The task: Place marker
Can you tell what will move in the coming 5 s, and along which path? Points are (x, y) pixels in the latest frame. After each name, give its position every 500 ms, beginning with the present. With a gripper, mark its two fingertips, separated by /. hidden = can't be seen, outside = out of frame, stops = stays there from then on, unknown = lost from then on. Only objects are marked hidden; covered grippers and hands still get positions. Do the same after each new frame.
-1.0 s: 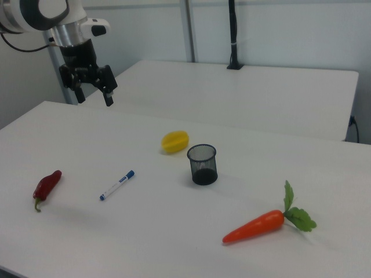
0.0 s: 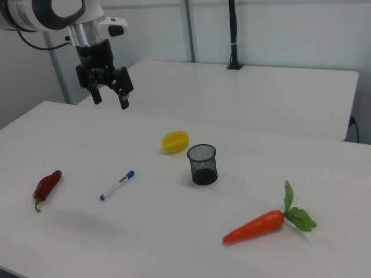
blue and white marker: (117, 185) (117, 185) (117, 185) (117, 185) (117, 185) (117, 185) (117, 185) (118, 185) (121, 177) (127, 157) (133, 136)
gripper: (126, 107)/(101, 103) (127, 109)/(102, 105) (127, 116)/(103, 111) (141, 136)/(118, 131) (134, 158)/(114, 152) (138, 174)/(119, 168) (134, 181)/(121, 177) (130, 182)/(125, 180) (129, 173)/(125, 172) (119, 146)/(116, 145) (131, 127)/(128, 126)

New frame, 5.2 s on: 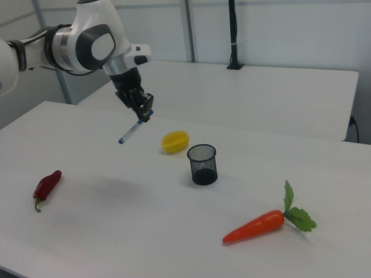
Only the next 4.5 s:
blue and white marker: (136, 127) (168, 123) (195, 122) (201, 132) (205, 141) (206, 150) (206, 159) stops
gripper: (148, 120)/(145, 119) (182, 111)/(179, 110) (207, 112)/(203, 110) (214, 125)/(210, 124) (215, 128)/(210, 126) (218, 128)/(198, 121) (194, 122)/(174, 116) (159, 120)/(136, 118) (127, 117)/(101, 117) (122, 117)/(95, 116)

